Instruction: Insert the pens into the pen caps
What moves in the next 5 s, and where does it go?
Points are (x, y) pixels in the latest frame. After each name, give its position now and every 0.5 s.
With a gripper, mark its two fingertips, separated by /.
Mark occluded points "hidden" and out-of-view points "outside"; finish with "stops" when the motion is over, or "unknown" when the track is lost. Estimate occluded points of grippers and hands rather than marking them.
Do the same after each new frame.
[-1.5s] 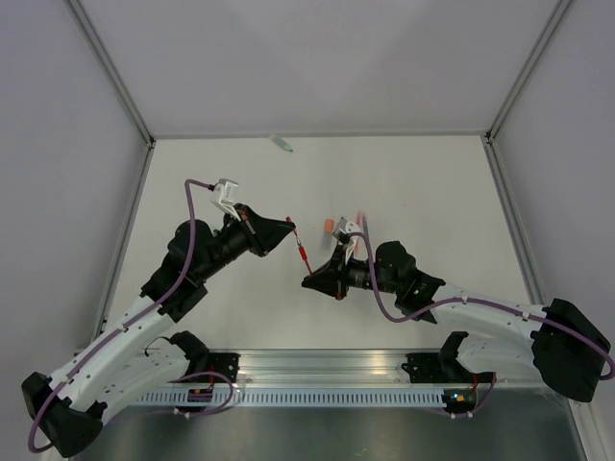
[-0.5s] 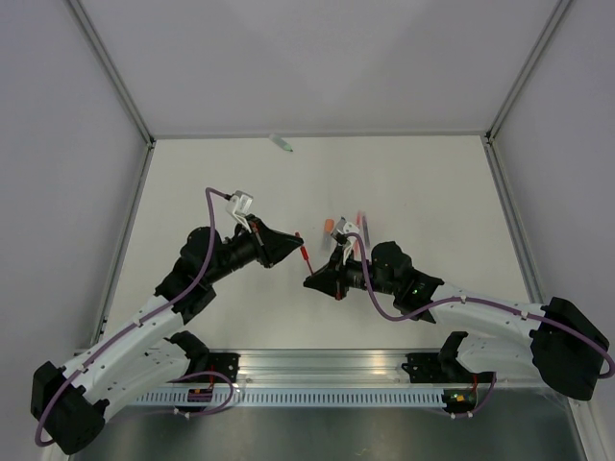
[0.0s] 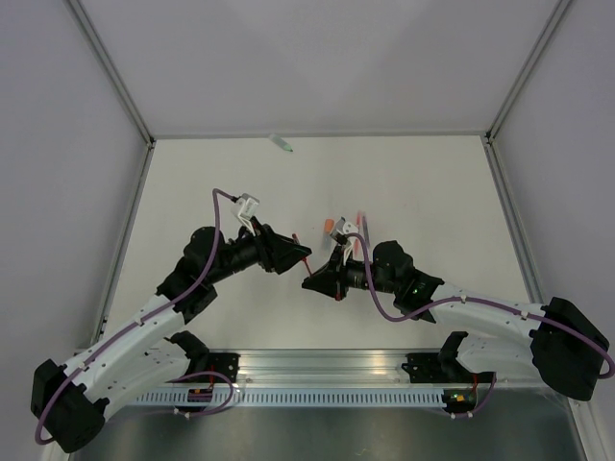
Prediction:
red pen: (306, 261) (305, 263) (304, 264) (307, 257) (310, 250) (313, 243) (316, 236) (313, 226) (312, 217) (303, 204) (313, 184)
red pen cap: (297, 241) hidden hidden hidden hidden hidden hidden hidden hidden (294, 182) (291, 171)
robot's left gripper: (298, 241)/(310, 248) (299, 237)/(309, 243) (299, 236)/(305, 240) (306, 238)/(306, 238) (306, 227)/(306, 227) (309, 218)/(309, 218) (312, 210)/(312, 210) (311, 203)/(311, 203) (308, 194)/(308, 194) (305, 186)/(305, 186) (326, 236)/(327, 237)
robot's right gripper: (303, 282)/(303, 282) (302, 285)/(302, 285) (302, 285)/(302, 285) (305, 282)/(305, 282) (314, 266)/(314, 266) (314, 258)/(314, 258) (316, 249)/(316, 249) (316, 237)/(316, 237) (313, 227)/(313, 227) (301, 218)/(301, 218) (318, 189)/(318, 189)

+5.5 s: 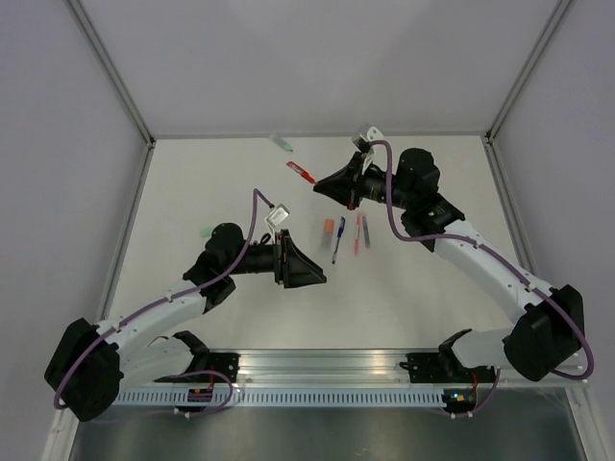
red pen: (314, 182) (318, 195) (317, 201) (316, 207) (314, 213) (313, 219) (312, 225) (310, 230) (309, 236) (308, 242) (307, 244)
red pen cap: (295, 167) (310, 179) (310, 184) (310, 190) (310, 196) (310, 202) (310, 208) (310, 213) (310, 219) (309, 225) (309, 227)
robot's left gripper: (323, 269)/(326, 277) (262, 244)/(288, 247) (220, 241)/(248, 237) (218, 243)/(246, 238) (229, 244)/(257, 243) (251, 220)/(282, 219) (198, 205)/(221, 186) (237, 228)/(253, 210) (263, 232)/(279, 219) stops
robot's right gripper: (317, 184)/(317, 184) (320, 198)/(320, 198) (309, 236)/(309, 236) (313, 240)/(318, 241) (313, 220)/(322, 220) (335, 241)/(347, 239) (325, 250)/(336, 247) (304, 144)/(328, 146) (290, 135)/(305, 136) (292, 142)/(304, 145) (282, 147)/(293, 150)

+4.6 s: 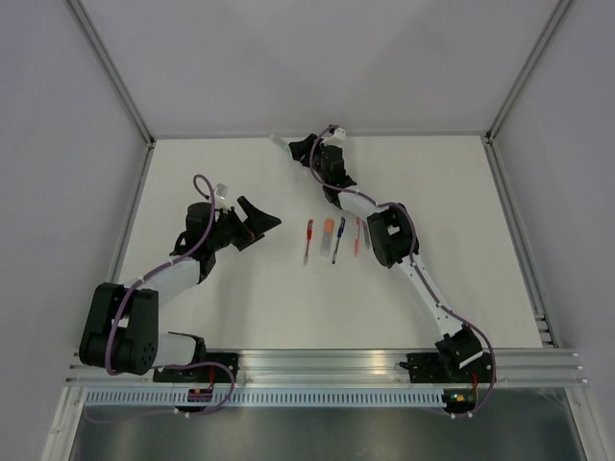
robot's left gripper: (264, 233)/(279, 220) (263, 231)/(278, 219) (251, 205)/(270, 192) (264, 128)/(286, 120) (298, 135)/(301, 134) (295, 137)/(296, 137) (286, 138)/(288, 137) (286, 143)/(287, 142) (278, 146)/(280, 145) (274, 153)/(275, 152) (280, 121)/(280, 120)
robot's right gripper: (291, 145)/(302, 148) (281, 149)/(289, 152) (286, 157)/(293, 158) (344, 130)/(351, 130) (339, 154)/(345, 154) (339, 157)/(344, 157) (343, 151)/(348, 151) stops

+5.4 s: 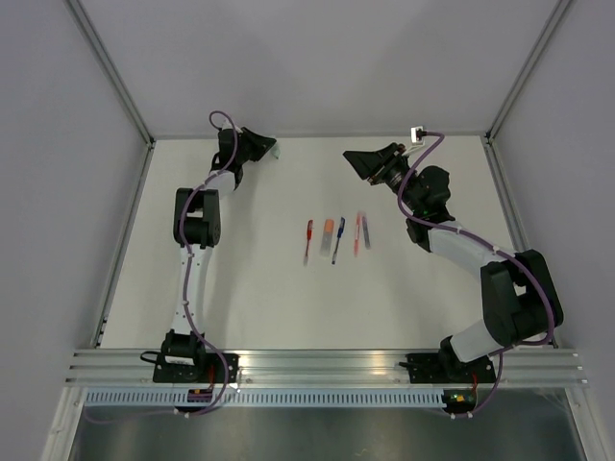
robot's left gripper: (275, 141)/(276, 140) (277, 142)/(278, 140) (277, 151)/(278, 149) (273, 154)/(276, 150) (244, 136)/(248, 129) (252, 145)/(256, 137) (257, 147)/(261, 139) (266, 150)/(271, 143) (267, 152)/(274, 145) (270, 152)/(279, 149) (273, 153)/(285, 153)

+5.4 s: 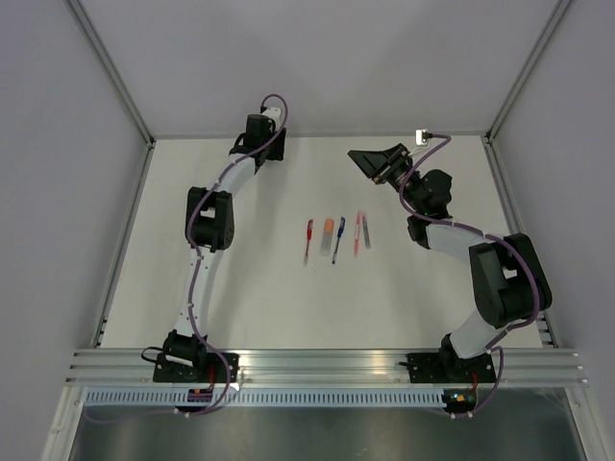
robot's left gripper: (270, 149)/(284, 151) (272, 146)/(285, 149) (274, 149)/(286, 152) (267, 154)/(281, 155) (265, 143)/(282, 140) (265, 141)/(277, 131) (269, 134)/(277, 123) (289, 136)/(296, 124) (302, 156)/(312, 142) (290, 122)/(312, 118) (312, 127)/(312, 127)
robot's right gripper: (351, 152)/(354, 153) (355, 150)/(357, 151) (364, 150)/(365, 151) (372, 148)/(373, 149) (375, 149)/(376, 151) (378, 150)/(378, 152) (380, 153)/(381, 155) (384, 158)/(384, 161) (398, 158)/(399, 158) stops

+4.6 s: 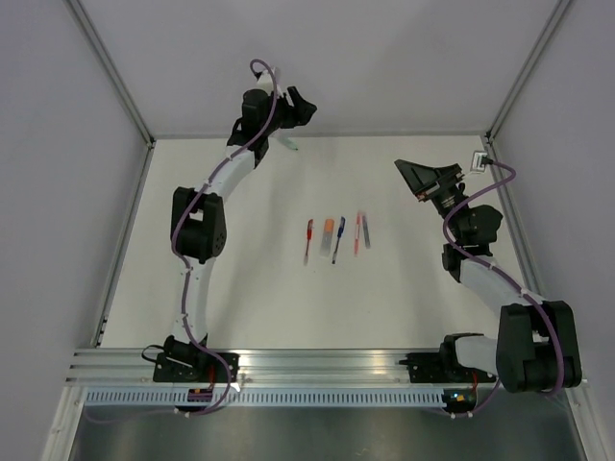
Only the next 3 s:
robot's left gripper: (296, 110)/(315, 108) (311, 131)/(311, 131) (294, 128)/(294, 128) (288, 135)/(288, 135) (285, 140)/(285, 140) (263, 150)/(263, 150) (272, 134)/(272, 134)
robot's right gripper: (398, 161)/(399, 162) (400, 160)/(402, 161) (405, 161)/(406, 162) (411, 163)/(413, 163) (419, 167)/(422, 166) (418, 167)/(421, 167) (388, 154)/(390, 155)

